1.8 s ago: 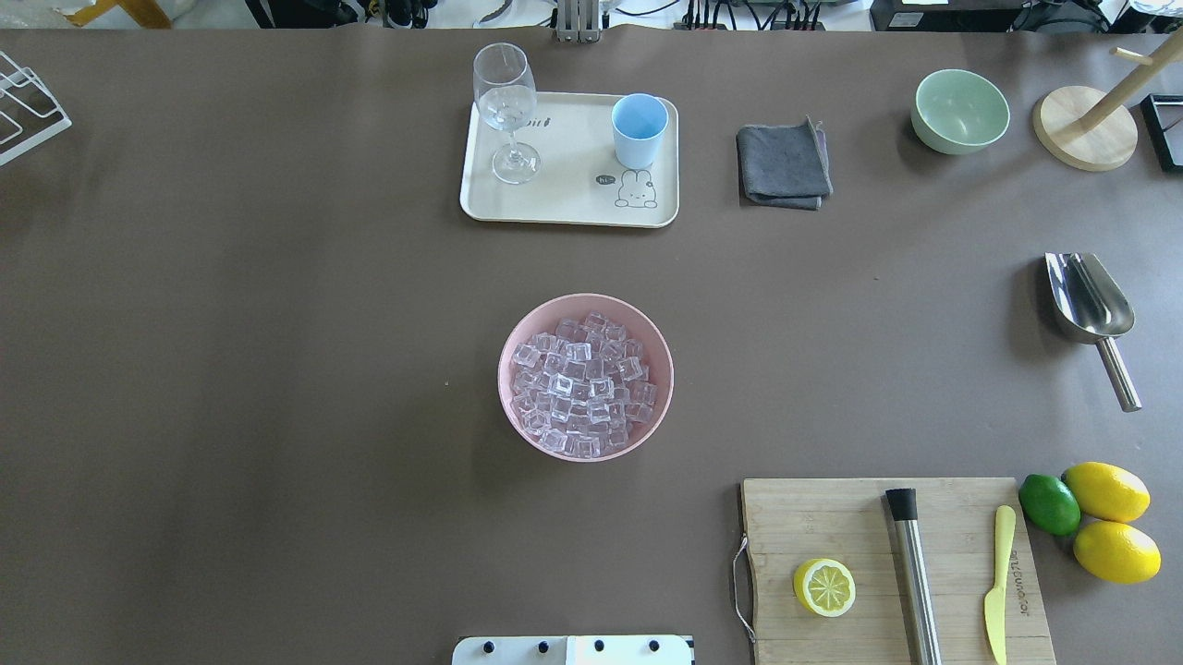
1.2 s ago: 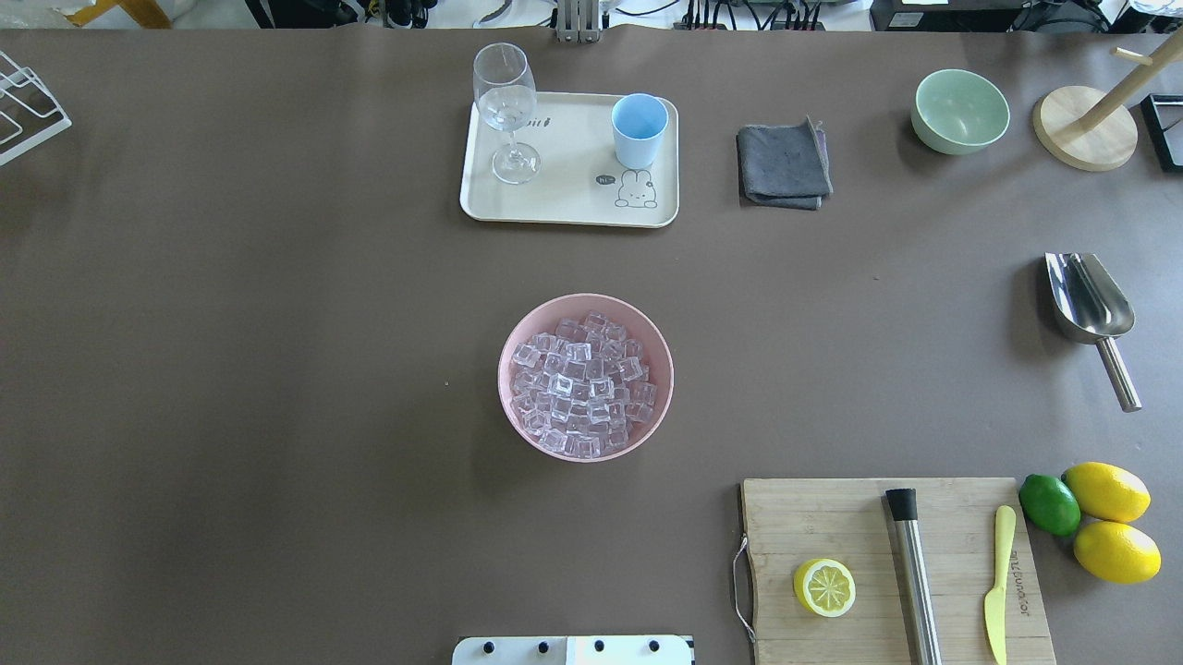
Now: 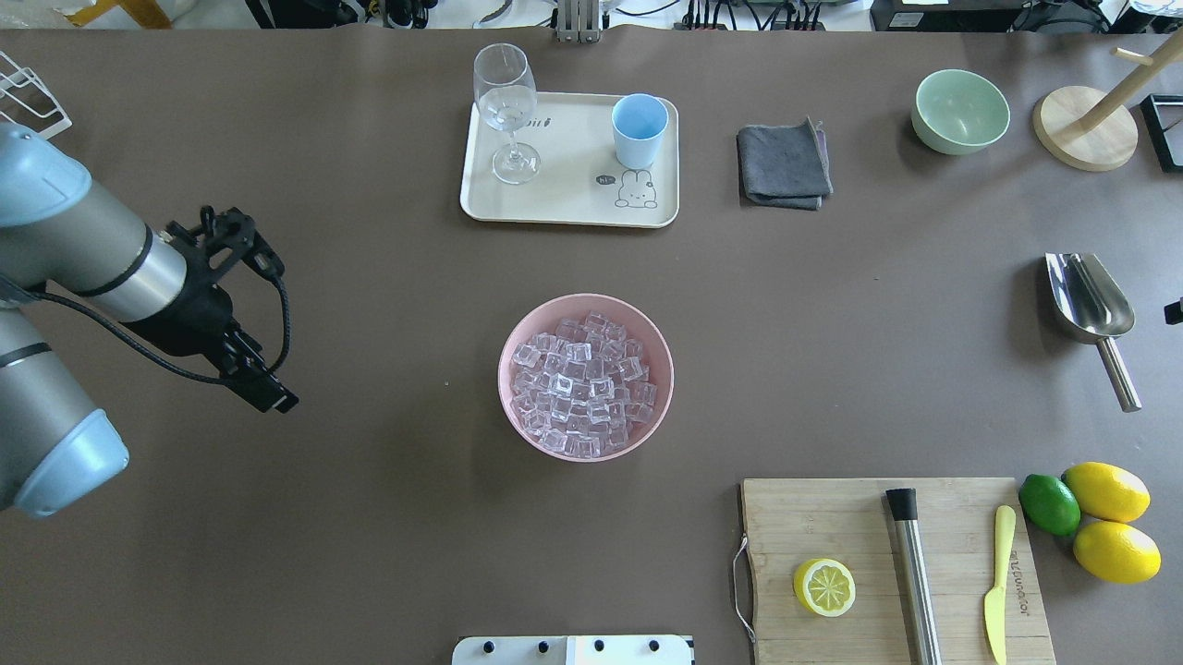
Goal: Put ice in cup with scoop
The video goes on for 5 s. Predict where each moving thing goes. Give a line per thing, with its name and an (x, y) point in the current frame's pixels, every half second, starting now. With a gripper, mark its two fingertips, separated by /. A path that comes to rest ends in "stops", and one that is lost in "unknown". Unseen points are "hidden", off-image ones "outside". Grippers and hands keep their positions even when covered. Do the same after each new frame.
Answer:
metal scoop: (1094, 316) (1094, 316) (1094, 316) (1097, 320) (1099, 323) (1087, 304) (1054, 252) (1012, 244) (960, 277) (908, 310) (853, 318)
robot's left gripper: (275, 362)/(301, 411) (377, 434)/(387, 500) (424, 427)/(429, 495) (440, 420)/(440, 492) (451, 409)/(454, 481) (463, 382)/(461, 453) (485, 352)/(478, 418) (507, 343)/(499, 409) (517, 350)/(508, 416) (527, 354)/(520, 421) (535, 358)/(528, 425)
robot's right gripper: outside outside (1174, 402)/outside (1151, 403)/outside (1170, 417)/outside (1167, 413)/outside (1128, 342)/(1147, 341) (1111, 331)/(1124, 321) (1129, 309)/(1135, 291) (1042, 353)/(1043, 332) (1027, 372)/(1023, 349)

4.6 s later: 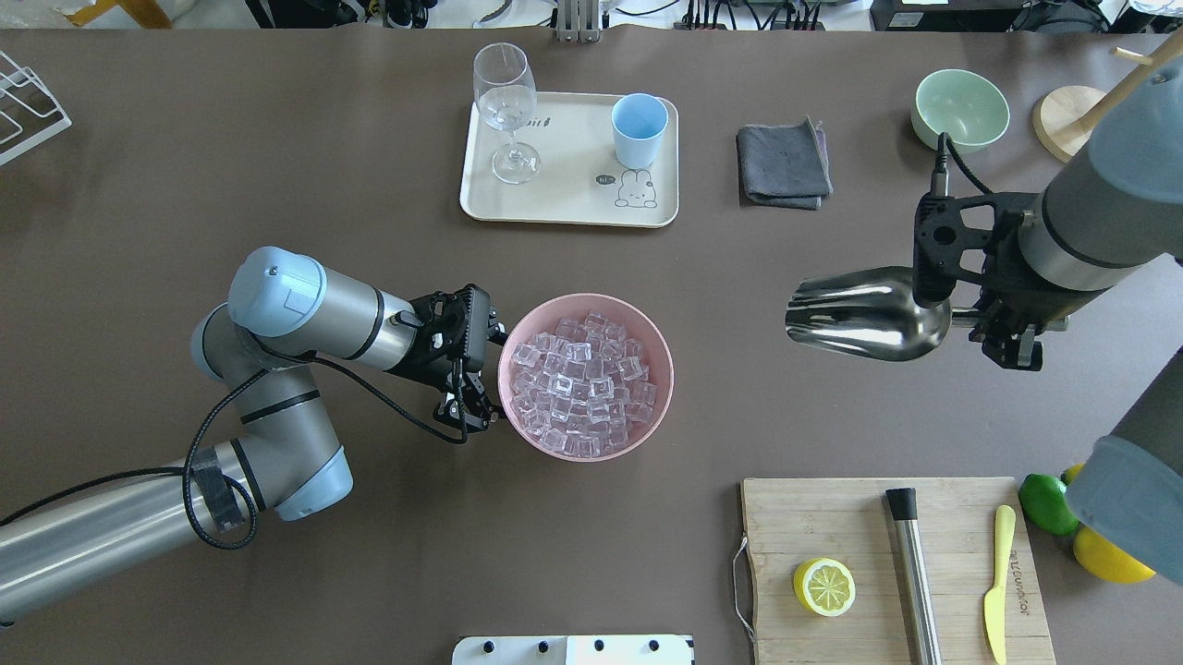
metal scoop: (898, 316) (843, 318) (788, 321) (734, 324) (729, 342) (728, 346) (716, 349) (694, 355) (678, 363) (665, 369) (652, 375)
robot's right gripper: (1033, 362)/(1033, 341) (1026, 368)/(1022, 345) (931, 323)/(928, 302) (840, 334)/(838, 314) (836, 361)/(834, 340) (832, 372)/(831, 352) (807, 376)/(806, 357) (788, 376)/(788, 357) (770, 388)/(770, 369) (755, 395)/(754, 376) (739, 399)/(739, 380)

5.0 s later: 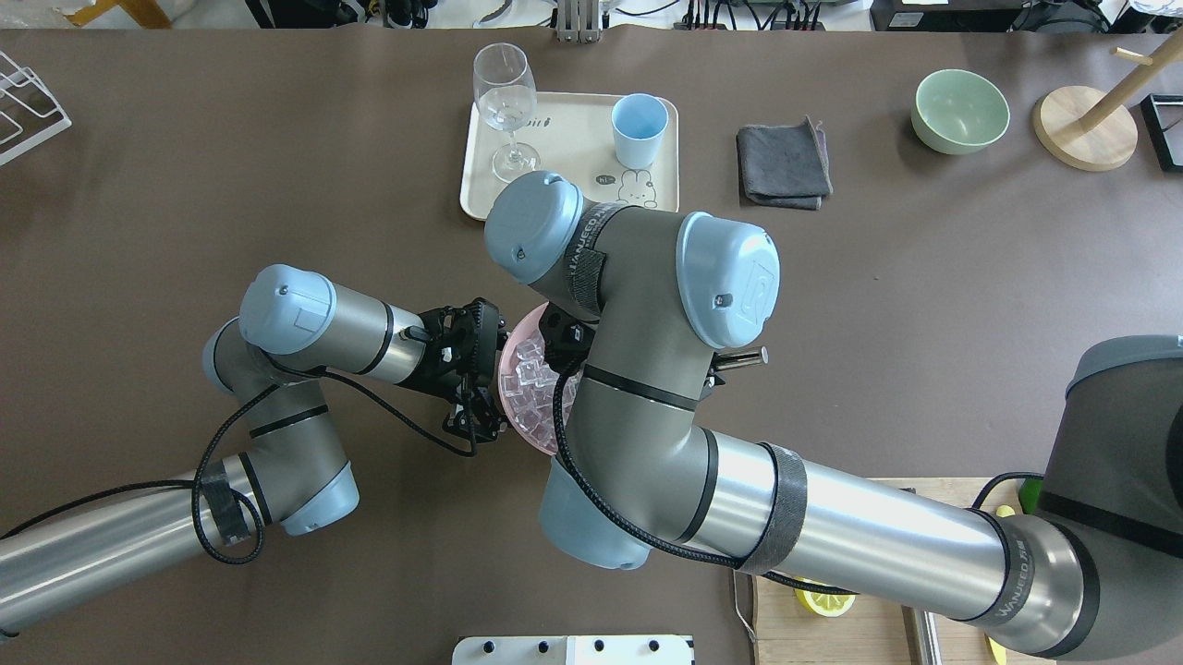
metal scoop: (653, 375) (643, 379) (641, 382) (635, 376) (629, 370) (625, 363) (629, 359) (643, 346) (671, 306) (699, 266) (721, 203)
robot's left gripper: (538, 363)/(531, 431) (538, 364)/(531, 431) (537, 364)/(530, 431) (537, 364)/(530, 431) (538, 367)/(531, 435) (538, 368)/(531, 435) (538, 368)/(531, 435) (538, 368)/(531, 435) (537, 368)/(530, 435) (531, 360)/(524, 427) (507, 358)/(501, 427)
robot's right gripper: (739, 399)/(739, 380) (727, 396)/(727, 377) (734, 400)/(736, 381) (722, 396)/(725, 378) (706, 393)/(710, 375) (707, 394)/(711, 376) (716, 400)/(721, 382) (727, 405)/(734, 387) (727, 391)/(738, 375) (769, 349)/(782, 336) (788, 283)/(804, 274)

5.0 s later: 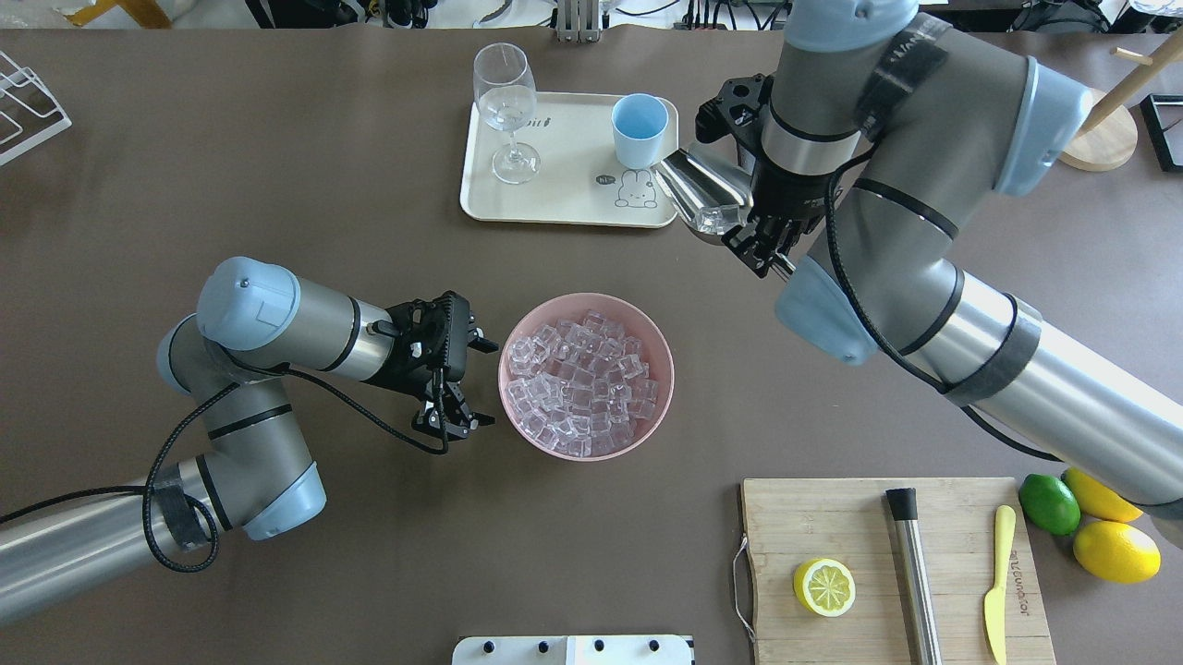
metal scoop: (721, 203) (719, 159) (716, 139) (711, 130) (707, 127) (708, 121) (712, 110) (761, 81) (871, 114) (980, 180) (1009, 235)
robot's left gripper: (507, 358)/(501, 427) (486, 340)/(482, 408) (481, 335)/(477, 403) (482, 336)/(479, 404) (483, 338)/(479, 406) (484, 340)/(480, 407) (484, 340)/(480, 408) (485, 340)/(481, 408) (474, 343)/(469, 412) (460, 348)/(455, 419) (463, 359)/(457, 429)
robot's right gripper: (788, 284)/(804, 275) (782, 224)/(798, 216) (760, 193)/(776, 185) (753, 186)/(769, 178) (753, 179)/(769, 171) (767, 159)/(783, 150) (772, 148)/(788, 140) (828, 108)/(845, 99) (964, 165)/(983, 156) (1097, 273)/(1119, 266) (1069, 331)/(1091, 332)

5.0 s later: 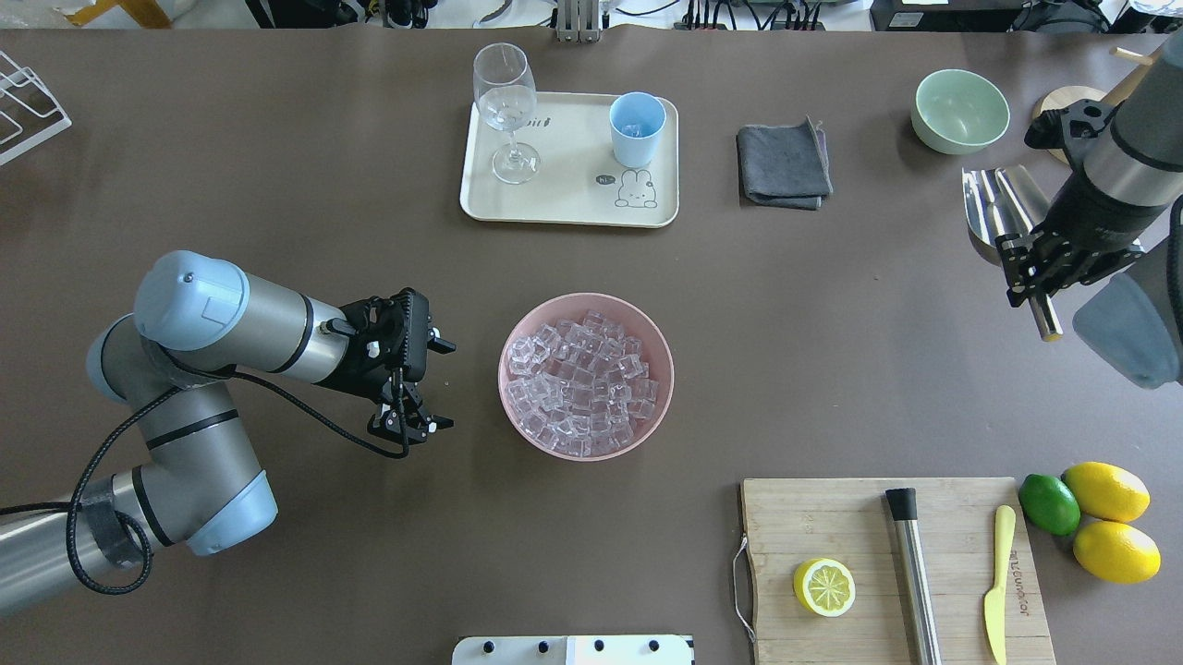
metal scoop: (1009, 235) (949, 300) (933, 318) stops
robot's left gripper: (463, 359)/(457, 429) (466, 370)/(460, 440) (466, 373)/(460, 442) (467, 373)/(460, 443) (467, 373)/(460, 443) (468, 373)/(462, 443) (449, 364)/(444, 435) (330, 336)/(331, 407) (104, 280)/(127, 339) outside outside
robot's right gripper: (1070, 331)/(1092, 331) (998, 394)/(1018, 395) (987, 410)/(1006, 410) (966, 404)/(1014, 405) (973, 344)/(1056, 349) (1119, 249)/outside outside outside outside outside outside

